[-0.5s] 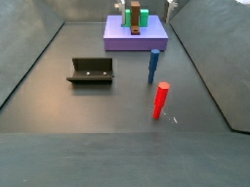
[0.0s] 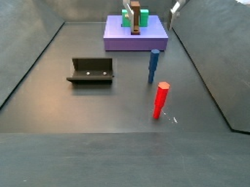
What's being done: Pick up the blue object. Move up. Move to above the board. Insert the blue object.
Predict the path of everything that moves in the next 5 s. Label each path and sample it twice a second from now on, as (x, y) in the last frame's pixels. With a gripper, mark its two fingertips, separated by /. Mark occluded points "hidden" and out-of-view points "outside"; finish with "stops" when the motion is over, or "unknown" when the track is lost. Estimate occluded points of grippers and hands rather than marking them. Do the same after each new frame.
blue peg: (153, 66) (153, 66) (153, 66) (153, 64) (153, 62) (152, 61) (150, 57) (152, 43) (158, 8) hidden hidden
gripper: (132, 29)/(166, 28) (134, 50)/(165, 50) (139, 59)/(170, 59) (139, 59)/(169, 59) (146, 56)/(159, 56) (144, 53)/(158, 53) (142, 53)/(156, 53) (144, 37)/(159, 37) outside outside outside

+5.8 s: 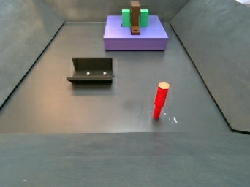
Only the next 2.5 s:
gripper: outside outside outside outside outside/(138, 0) (129, 6)/(137, 7)

